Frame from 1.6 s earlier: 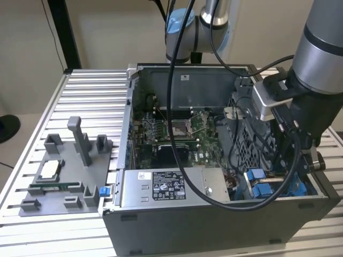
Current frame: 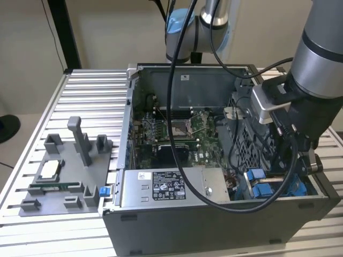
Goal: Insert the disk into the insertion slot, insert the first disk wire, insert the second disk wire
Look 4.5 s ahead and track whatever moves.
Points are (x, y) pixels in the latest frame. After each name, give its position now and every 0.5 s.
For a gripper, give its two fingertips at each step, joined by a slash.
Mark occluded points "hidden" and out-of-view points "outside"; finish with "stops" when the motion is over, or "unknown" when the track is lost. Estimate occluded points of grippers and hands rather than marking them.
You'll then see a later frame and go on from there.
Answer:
black robot gripper: (275, 177)/(286, 179) (275, 178)/(286, 180) (274, 179)/(285, 181) (273, 181)/(284, 183) (273, 181)/(284, 183) (275, 179)/(286, 181) (279, 173)/(289, 175) (284, 163)/(295, 164) (287, 158)/(297, 160) (287, 158)/(297, 160)

